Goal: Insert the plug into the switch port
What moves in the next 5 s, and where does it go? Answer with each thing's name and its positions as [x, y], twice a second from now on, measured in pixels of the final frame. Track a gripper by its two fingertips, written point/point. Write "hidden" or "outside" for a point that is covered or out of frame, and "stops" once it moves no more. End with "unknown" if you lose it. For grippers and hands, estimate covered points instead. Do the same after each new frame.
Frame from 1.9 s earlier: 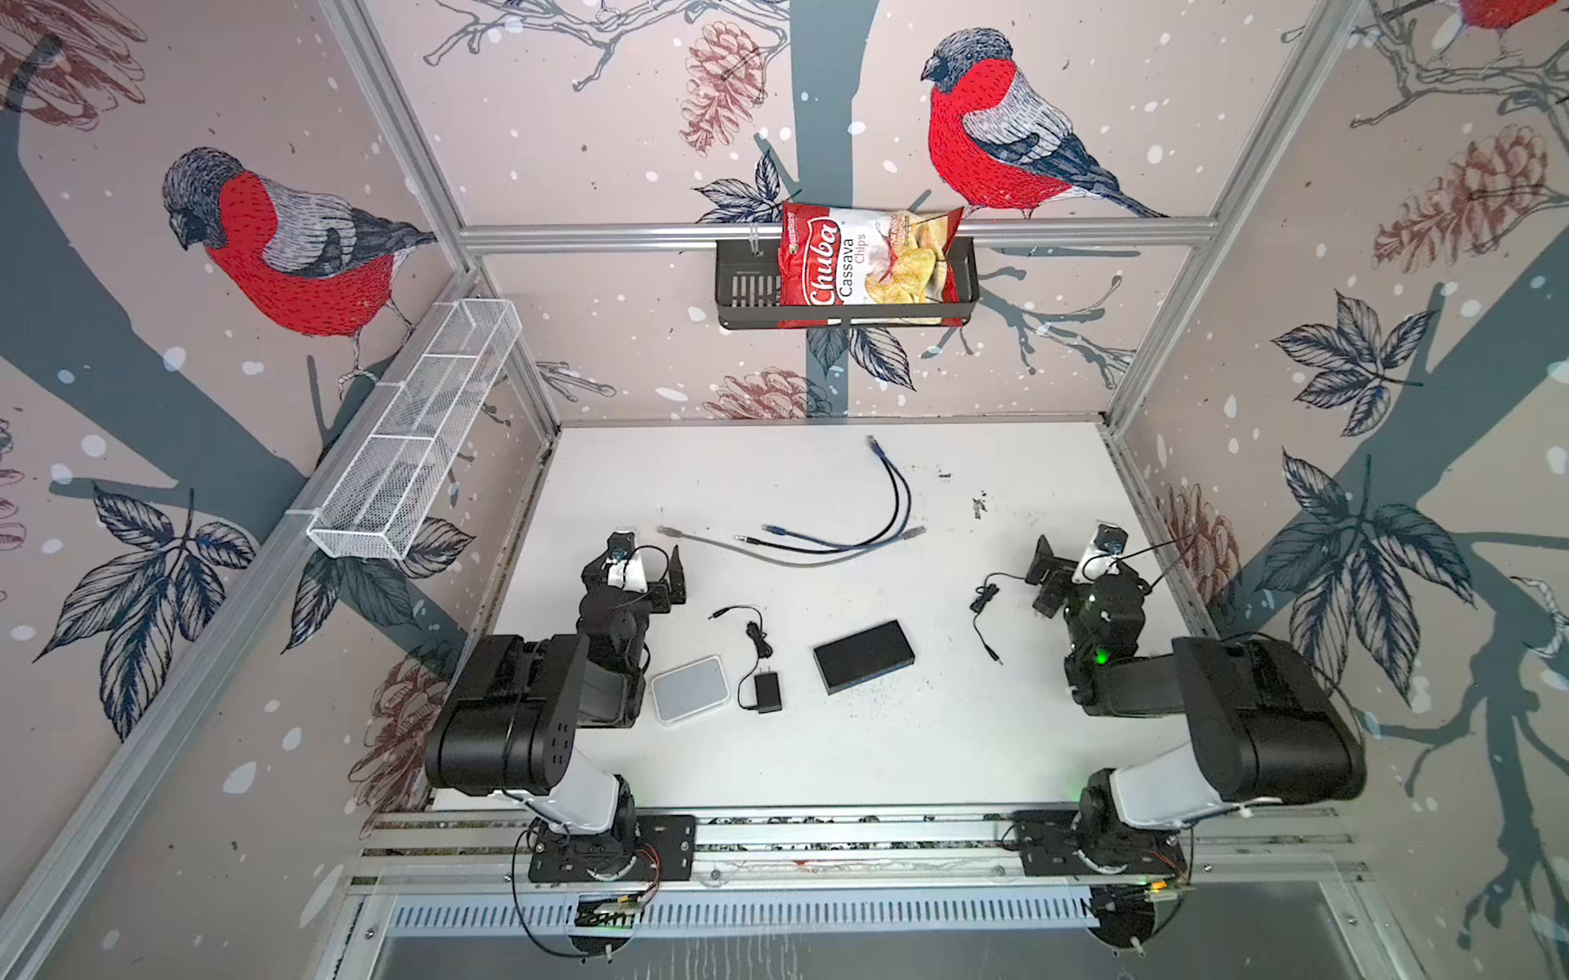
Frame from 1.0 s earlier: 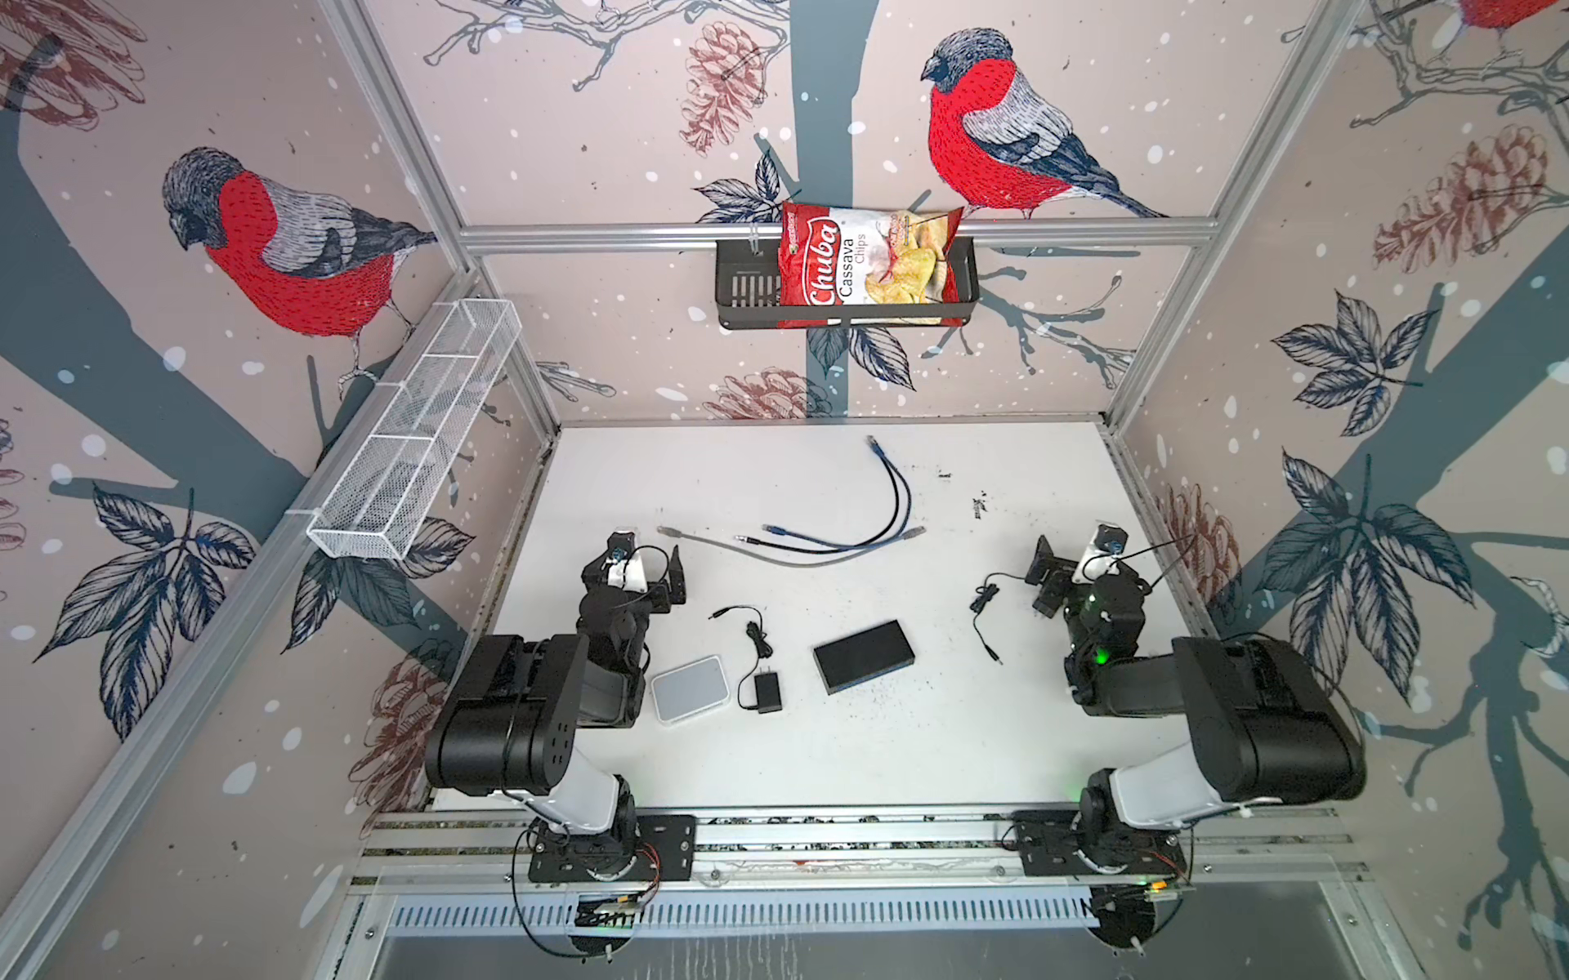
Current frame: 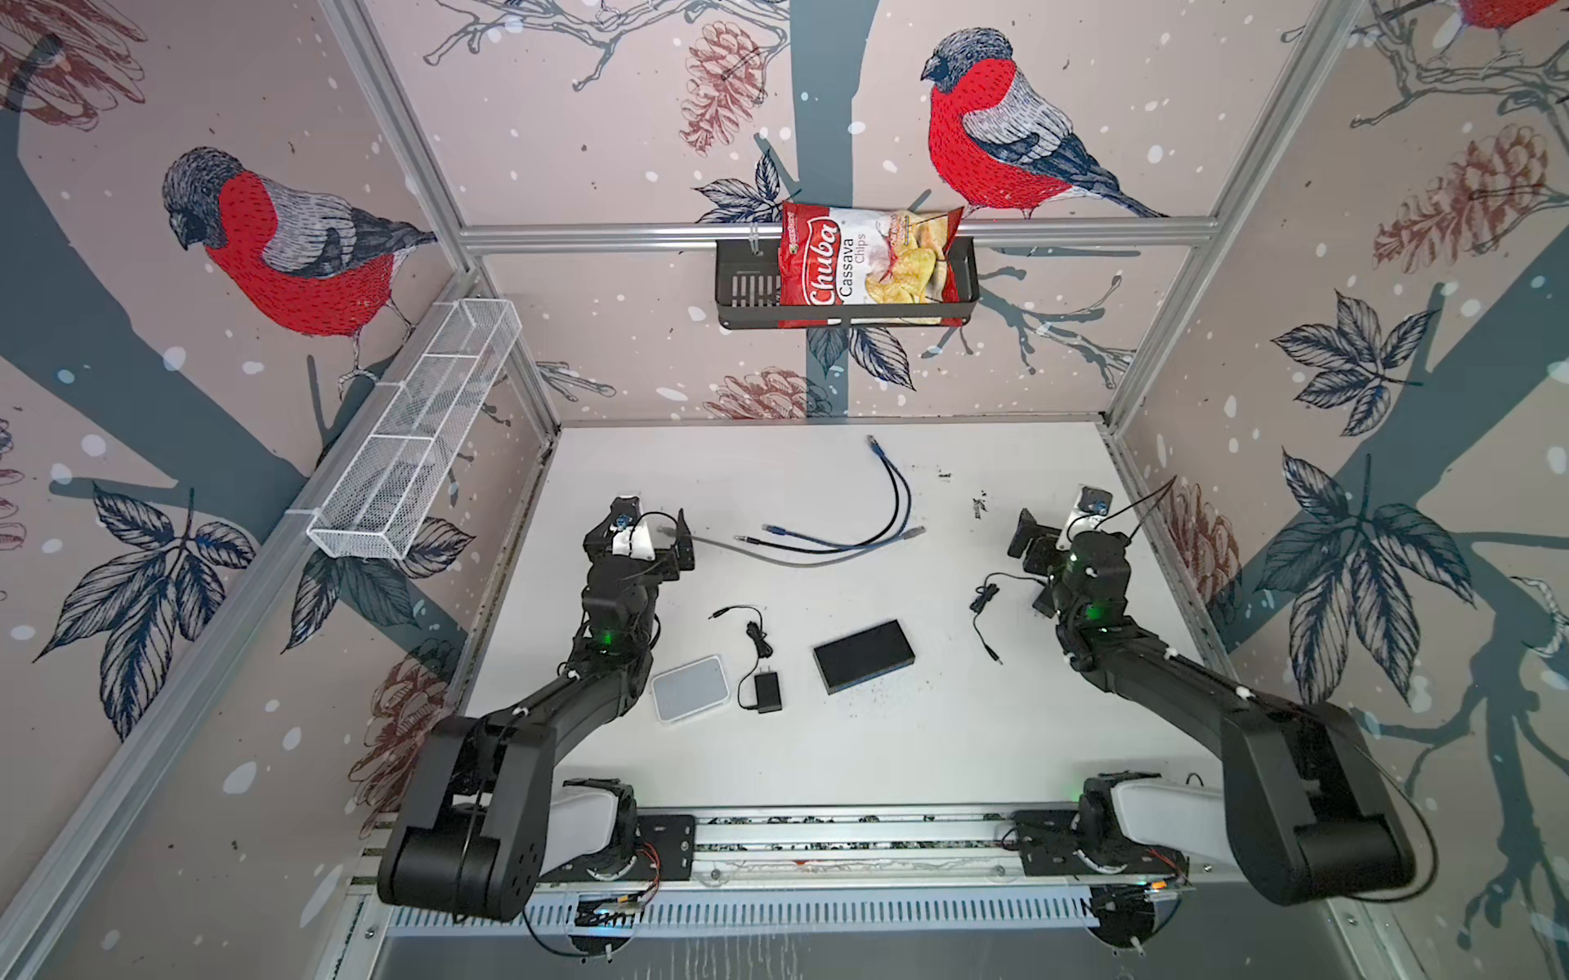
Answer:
black power adapter with cord: [1012, 603] [1012, 603] [1012, 603] [1012, 603] [1012, 603] [1012, 603] [997, 605] [983, 603] stops
robot's left gripper: [615, 515]/[679, 512] [691, 544]/[753, 551] [753, 570]/[811, 586] [776, 565]/[832, 577] [781, 561]/[837, 574] [788, 569]/[841, 590] [838, 579]/[882, 612] [866, 580]/[902, 605] [886, 578]/[911, 595] [901, 584]/[908, 588] [902, 586]/[903, 588]
robot's right gripper: [1026, 513]/[1087, 527] [1000, 551]/[1053, 565] [977, 607]/[1022, 619] [972, 638]/[997, 642] [981, 645]/[995, 648] [961, 627]/[963, 627] [920, 571]/[921, 572] stops

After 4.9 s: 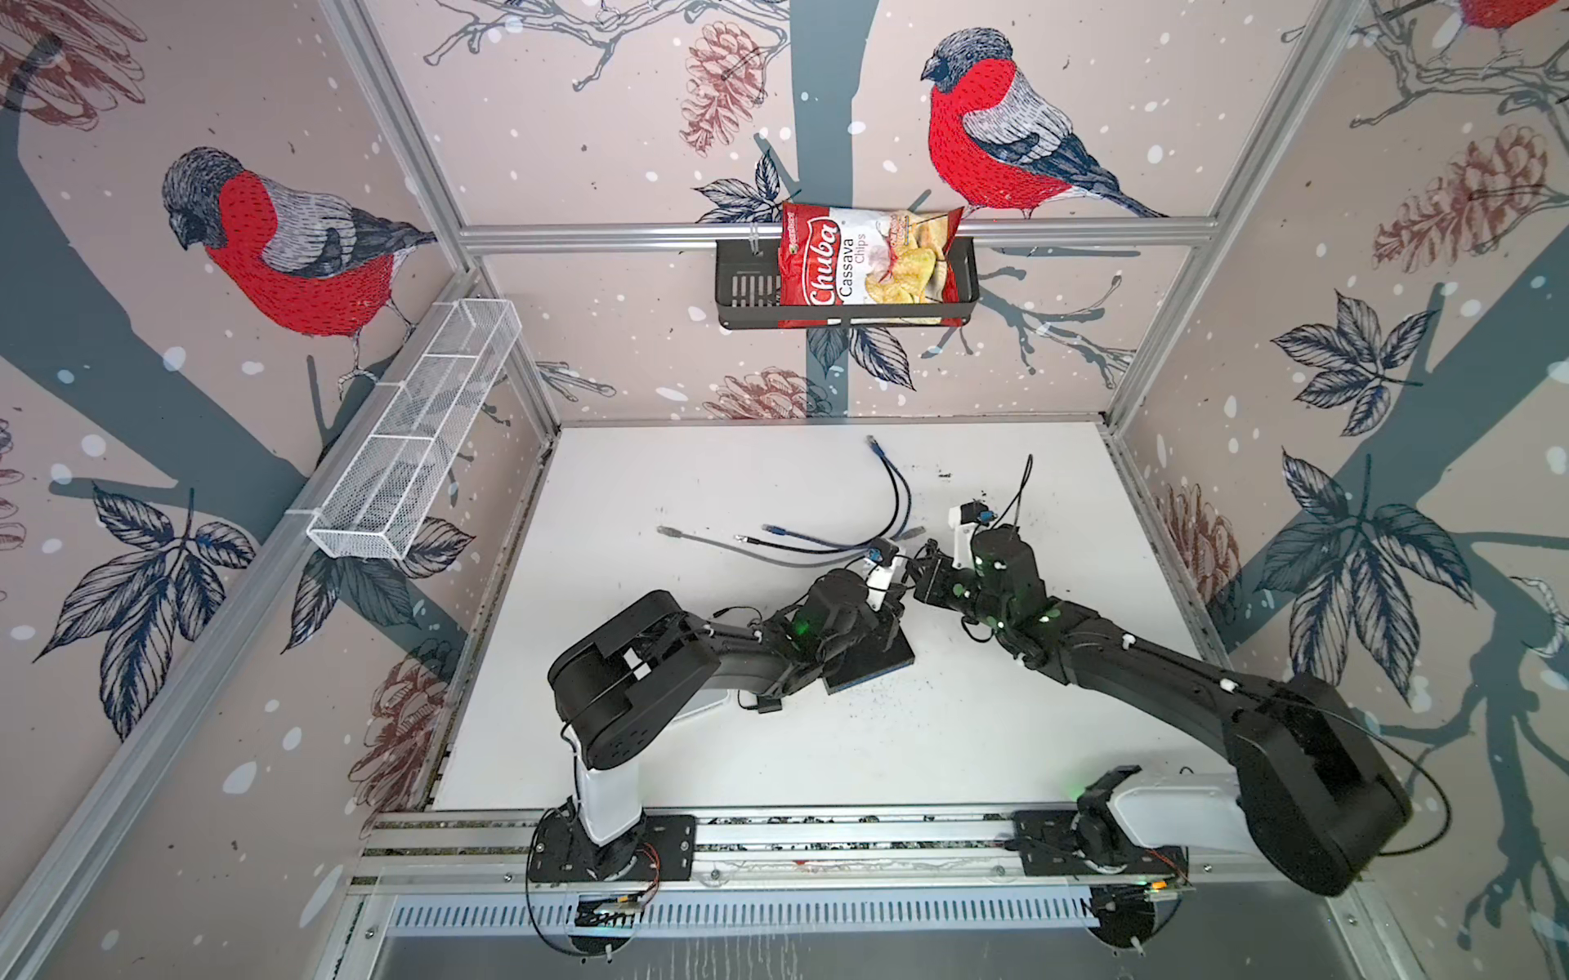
robot's left gripper: [902, 586]/[903, 587] [902, 587]/[906, 589] [906, 588]/[908, 589] [896, 584]/[897, 585] [854, 597]/[855, 599] [858, 615]/[859, 617] [860, 615]/[861, 618] [864, 614]/[865, 616] [861, 616]/[862, 618] [861, 614]/[862, 617] [849, 597]/[863, 624]
robot's right gripper: [908, 565]/[910, 565] [910, 567]/[911, 568] [910, 567]/[912, 568] [912, 565]/[939, 564] [927, 573]/[959, 556] [911, 594]/[935, 563] [890, 616]/[898, 588] [879, 624]/[882, 606] [873, 620]/[874, 607] stops

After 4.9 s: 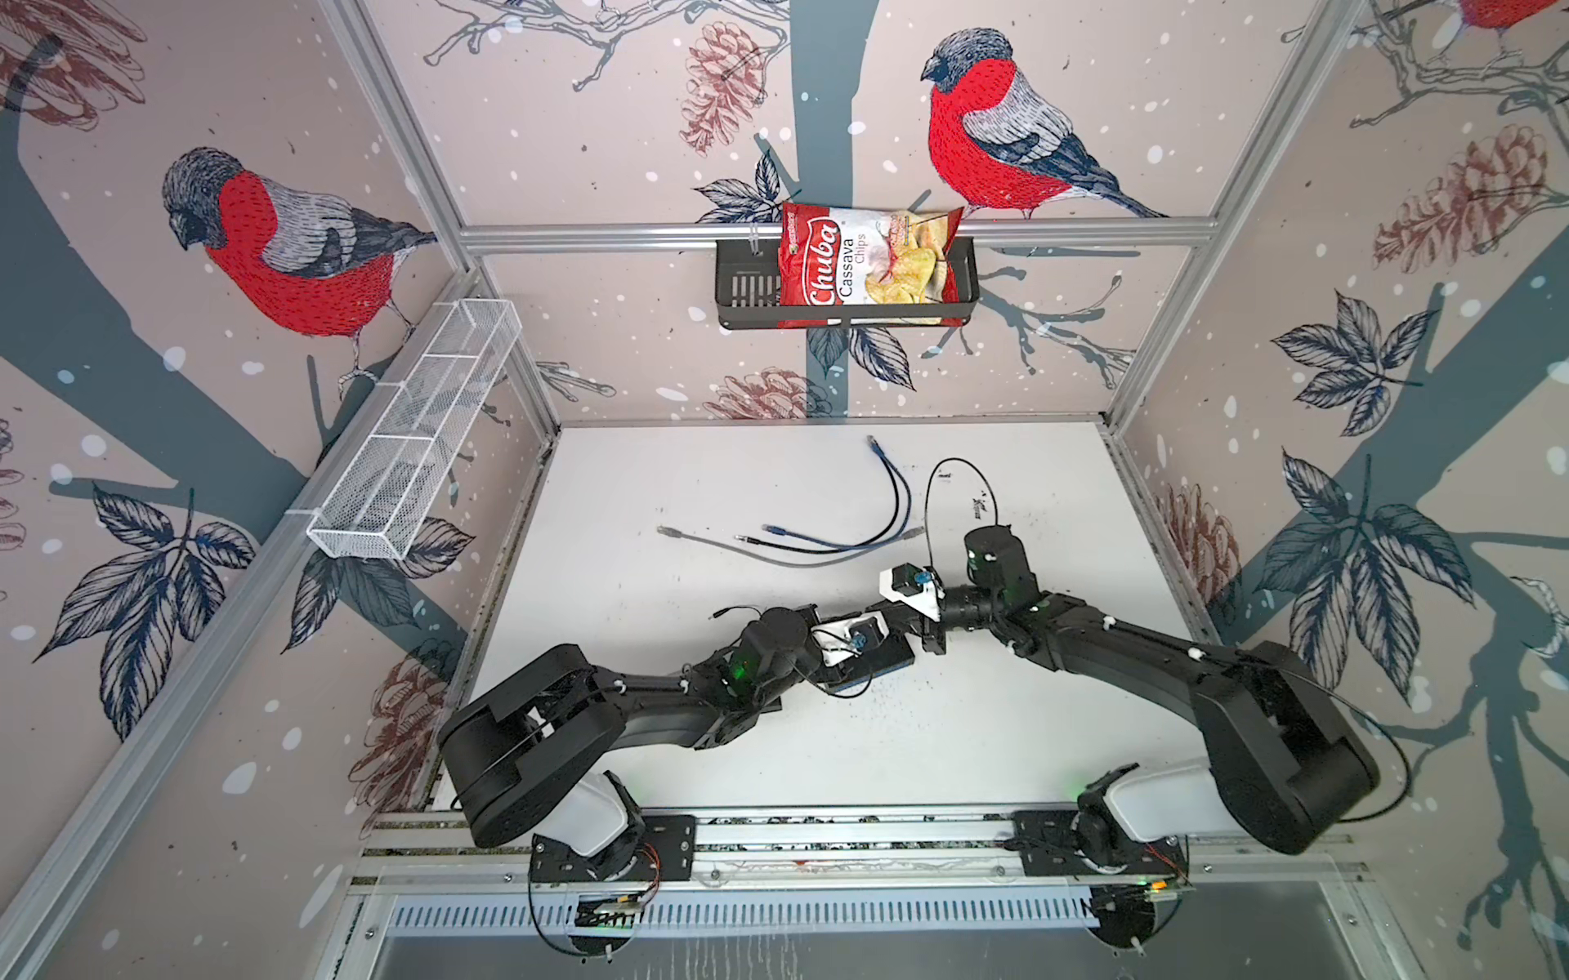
black network switch: [863, 654] [863, 654] [863, 654] [863, 654] [863, 655] [861, 653] [853, 646] [847, 633] [842, 624] stops
robot's left gripper: [858, 611]/[860, 616] [829, 558]/[868, 609] [852, 584]/[883, 637] [868, 623]/[890, 667] [860, 630]/[881, 671] [862, 633]/[879, 668] [850, 626]/[867, 664] [848, 610]/[863, 652] [838, 600]/[853, 643] stops
robot's right gripper: [868, 617]/[868, 612] [887, 592]/[889, 588] [923, 559]/[925, 557] [936, 543]/[939, 541] [942, 542]/[945, 540] [942, 545]/[945, 543] [939, 548]/[942, 546] [926, 563]/[928, 560] [911, 589]/[913, 586] [894, 611]/[896, 608] [892, 617]/[894, 614]

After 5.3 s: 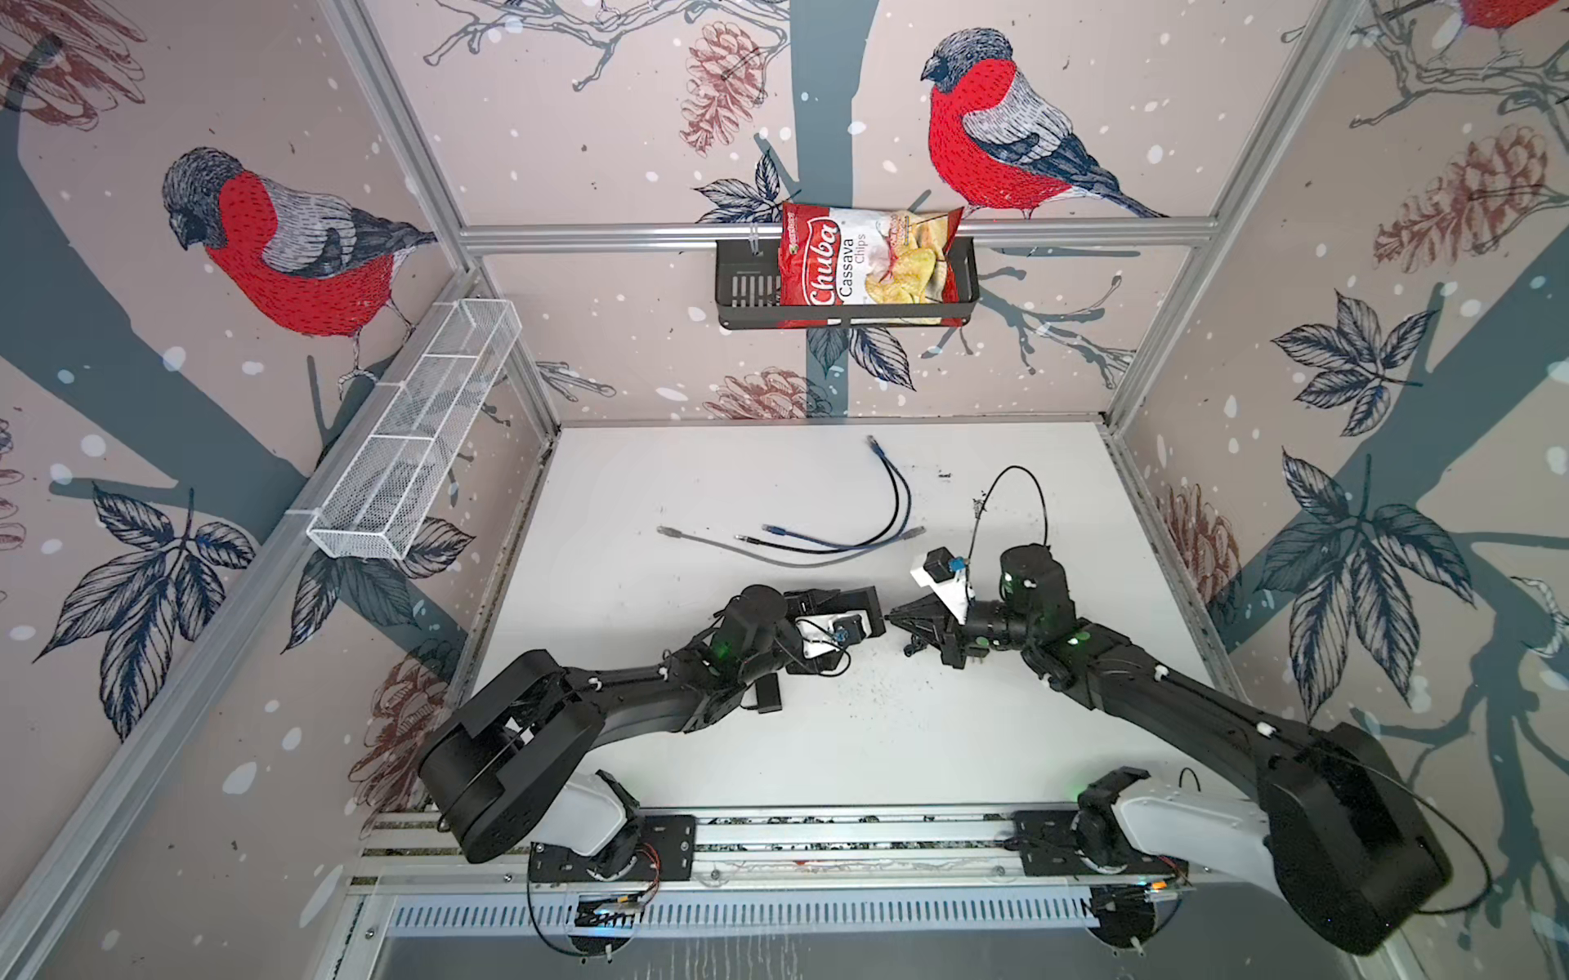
robot's right gripper: [892, 618]/[893, 615] [888, 615]/[889, 611] [882, 611]/[883, 608] [875, 609]/[876, 606] [868, 612]/[870, 608] [868, 616]/[869, 612] [865, 616]/[866, 612] [876, 594]/[878, 588] [889, 591]/[896, 576] [901, 586]/[928, 553] [938, 555]/[986, 537]

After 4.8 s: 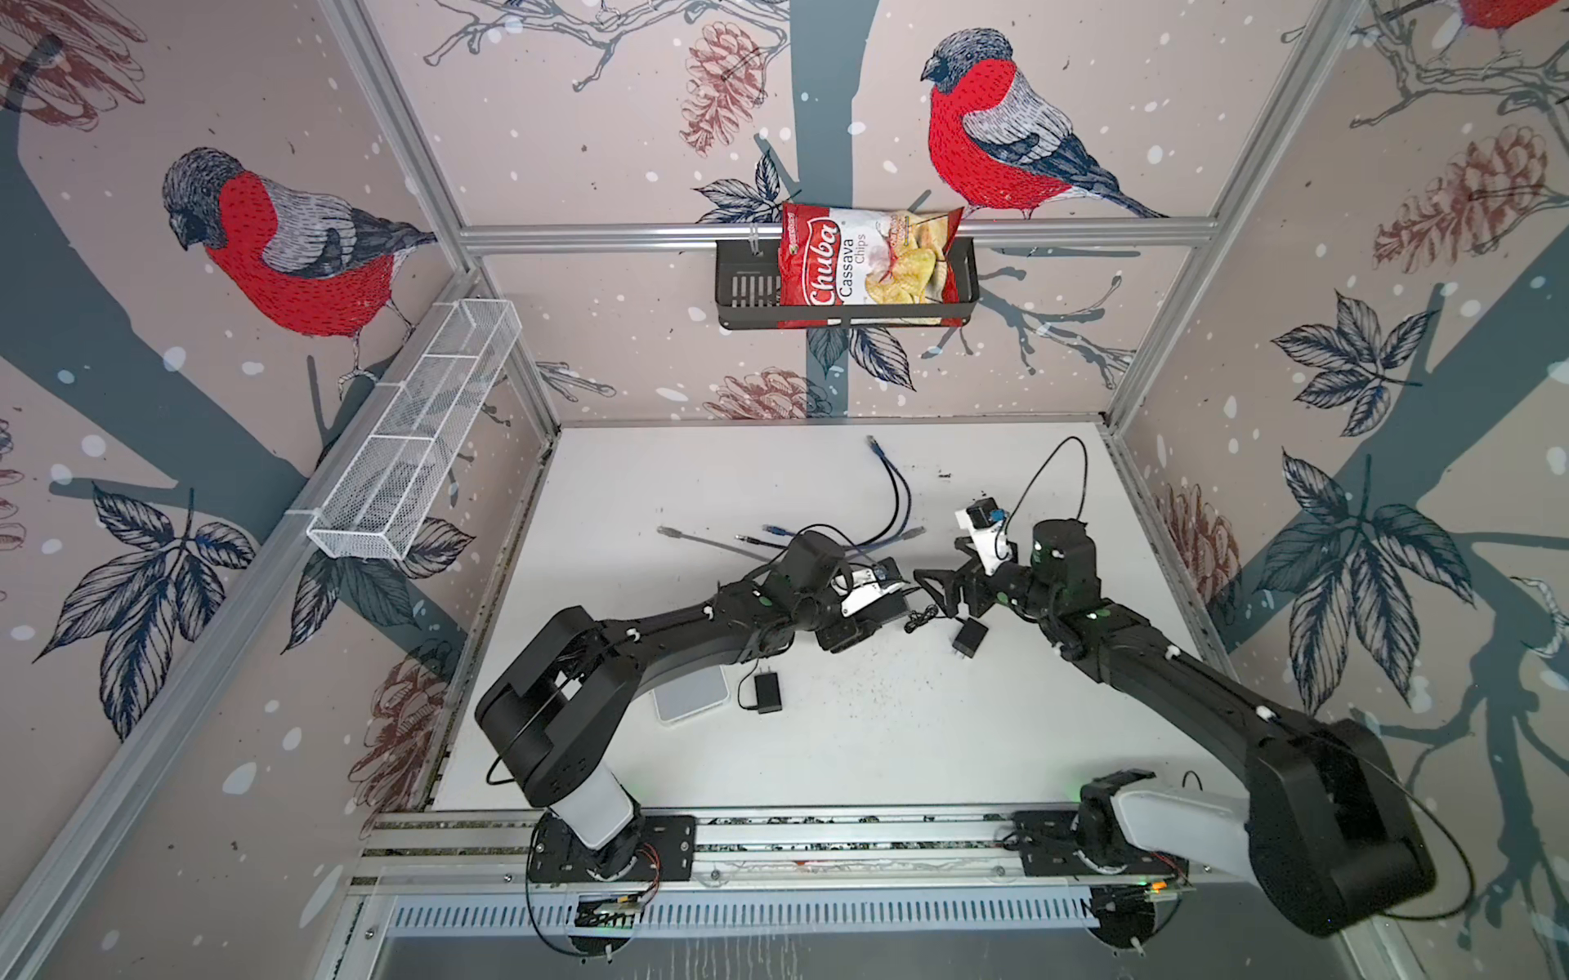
black network switch: [860, 612] [849, 624] [838, 626] [829, 621] stops
robot's left gripper: [862, 585]/[878, 625] [843, 602]/[868, 633] [833, 607]/[864, 630] [814, 598]/[848, 616] [810, 594]/[855, 619] [812, 580]/[861, 606] [765, 554]/[823, 567] [724, 564]/[784, 562] [721, 566]/[779, 562] [712, 571]/[770, 566] [707, 574]/[765, 568]
robot's right gripper: [916, 574]/[956, 544] [1000, 525]/[1053, 542] [979, 551]/[1028, 571] [950, 586]/[998, 602] [943, 585]/[992, 601] [933, 563]/[984, 576] [893, 541]/[939, 537] [847, 534]/[876, 520] [819, 542]/[839, 525] [811, 542]/[819, 536] [827, 536]/[829, 534]

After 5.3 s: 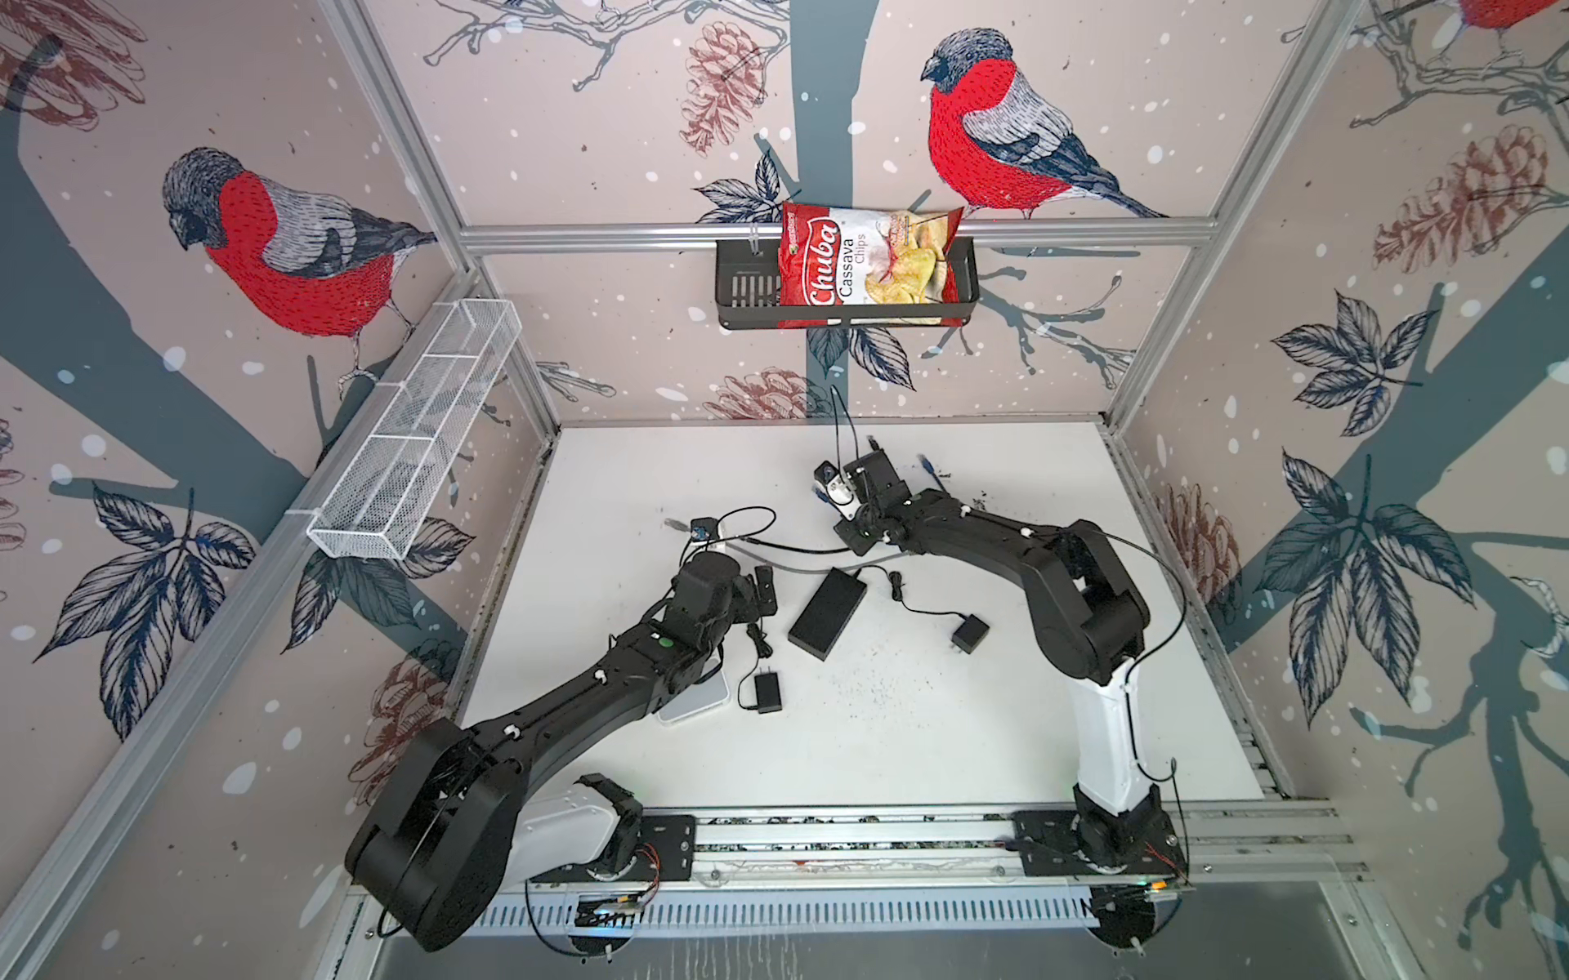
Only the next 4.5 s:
blue ethernet cable: [890, 512] [951, 539] [959, 587] [936, 617] stops
robot's left gripper: [710, 574]/[768, 568] [723, 567]/[779, 561] [750, 564]/[799, 560] [773, 569]/[814, 566] [808, 562]/[843, 562] [830, 575]/[852, 574] [839, 576]/[850, 575] [841, 577]/[850, 576] [820, 582]/[849, 581] [840, 586]/[861, 582]
robot's right gripper: [850, 520]/[852, 518] [910, 537]/[912, 536] [911, 581]/[913, 579] [890, 622]/[892, 621] stops

